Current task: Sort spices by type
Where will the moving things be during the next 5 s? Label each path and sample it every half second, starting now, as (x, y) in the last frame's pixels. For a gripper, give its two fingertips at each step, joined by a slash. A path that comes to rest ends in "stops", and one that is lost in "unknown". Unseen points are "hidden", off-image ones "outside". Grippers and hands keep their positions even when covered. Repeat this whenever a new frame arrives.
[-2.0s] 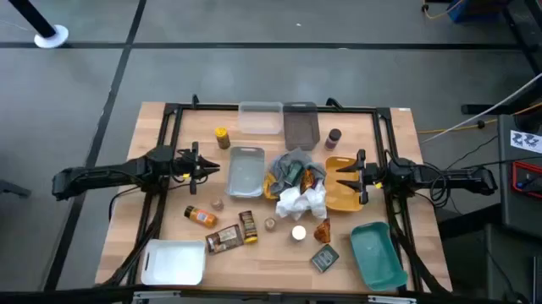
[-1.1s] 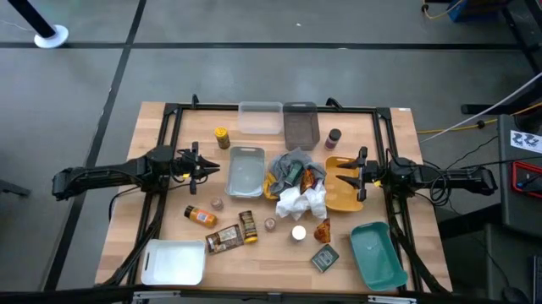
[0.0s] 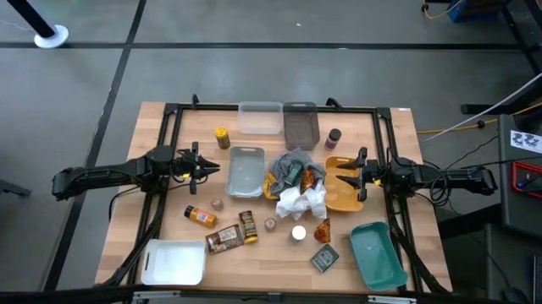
robot's right gripper: (336, 177)/(336, 168) (336, 177)/(336, 169) (336, 168)/(338, 160) (344, 152)/(349, 141) (347, 145)/(353, 133) (345, 131)/(357, 122) (345, 119)/(358, 113) (331, 129)/(343, 124) (330, 133)/(341, 126) stops

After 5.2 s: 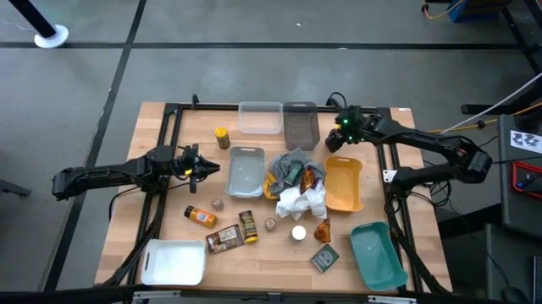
black-capped spice bottle with purple label: (333, 139) hidden hidden (313, 123) hidden hidden (304, 127) stops
robot's left gripper: (220, 168)/(220, 170) (220, 168)/(220, 170) (220, 168)/(220, 170) (220, 168)/(220, 170) (220, 168)/(220, 170) (220, 168)/(220, 170) (220, 167)/(220, 169) (220, 165)/(220, 168) (210, 158)/(210, 160) (204, 167)/(204, 170) (209, 181)/(210, 183)
robot's right gripper: (330, 139)/(341, 132) (327, 139)/(335, 134) (324, 136)/(332, 131) (316, 116)/(324, 110) (305, 118)/(312, 112) (301, 123)/(308, 117) (300, 125)/(308, 118) (298, 124)/(308, 115) (299, 112)/(309, 103) (309, 115)/(320, 104) (309, 132)/(318, 119)

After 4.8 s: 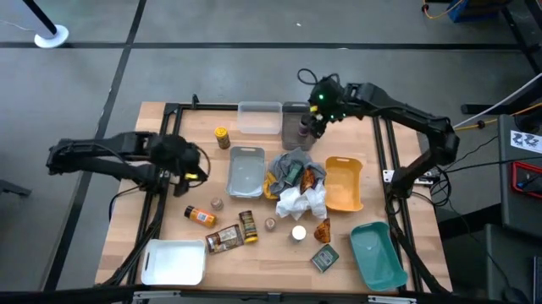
robot's left gripper: (207, 178)/(207, 180) (210, 184)/(211, 187) (210, 186)/(213, 194) (210, 197)/(213, 208) (213, 198)/(217, 209) (215, 198)/(220, 209) (216, 199)/(219, 207) (215, 201)/(217, 209) (244, 180)/(245, 189) (244, 170)/(247, 178) (242, 174)/(244, 181)
robot's right gripper: (311, 123)/(321, 111) (306, 145)/(314, 130) (310, 160)/(316, 143) (313, 166)/(320, 149) (313, 167)/(320, 150) (313, 167)/(320, 150) (324, 162)/(332, 145) (331, 159)/(339, 142) (315, 170)/(322, 153) (302, 181)/(307, 163) (293, 190)/(296, 172)

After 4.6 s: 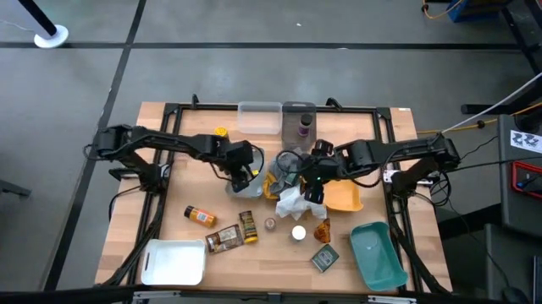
robot's left gripper: (243, 171)/(246, 178) (242, 173)/(245, 182) (242, 170)/(245, 182) (240, 161)/(244, 173) (228, 158)/(233, 171) (225, 170)/(231, 185) (223, 179)/(227, 194) (223, 180)/(226, 196) (223, 181)/(226, 197) (221, 178)/(224, 194) (216, 172)/(218, 188)
robot's right gripper: (301, 183)/(305, 165) (292, 192)/(294, 174) (288, 196)/(289, 178) (276, 205)/(275, 187) (270, 233)/(265, 215) (270, 232)/(266, 216) (271, 231)/(267, 215) (270, 231)/(267, 218) (262, 232)/(259, 221) (250, 201)/(249, 190) (253, 188)/(252, 179)

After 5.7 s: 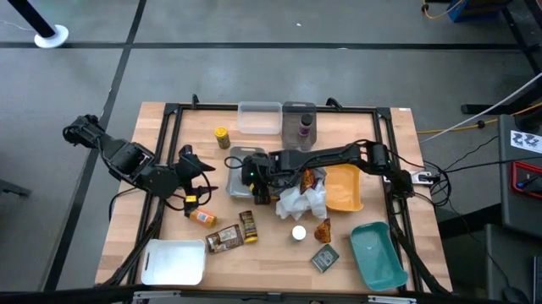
robot's left gripper: (215, 170)/(218, 187) (214, 163)/(219, 179) (209, 137)/(219, 148) (207, 125)/(217, 134) (211, 125)/(221, 133) (216, 127)/(226, 135) (217, 128)/(227, 135) (215, 127)/(226, 134) (217, 130)/(227, 137) stops
robot's right gripper: (252, 190)/(252, 178) (252, 188)/(252, 176) (255, 179)/(254, 166) (277, 164)/(277, 149) (296, 160)/(297, 145) (302, 170)/(302, 154) (302, 172)/(302, 156) (302, 172)/(301, 156) (302, 172)/(301, 156) (302, 172)/(302, 156) (318, 165)/(319, 149)

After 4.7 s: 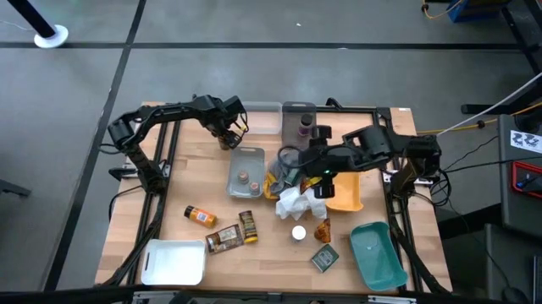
yellow-capped spice bottle: (224, 139) (219, 136) (234, 112) (249, 113) stops
robot's left gripper: (221, 133)/(228, 140) (217, 130)/(224, 137) (232, 106)/(240, 113) (247, 109)/(254, 116) (245, 113)/(252, 120) (245, 110)/(254, 120) (245, 98)/(255, 109) (249, 108)/(259, 122) (243, 137)/(251, 151) (244, 161)/(250, 176) (244, 166)/(250, 181)
robot's right gripper: (304, 171)/(304, 154) (331, 160)/(334, 145) (330, 171)/(334, 157) (320, 175)/(324, 162) (318, 175)/(322, 162) (317, 177)/(320, 163) (315, 181)/(316, 167) (311, 184)/(311, 170) (306, 181)/(305, 167) (304, 186)/(301, 173) (303, 185)/(301, 178)

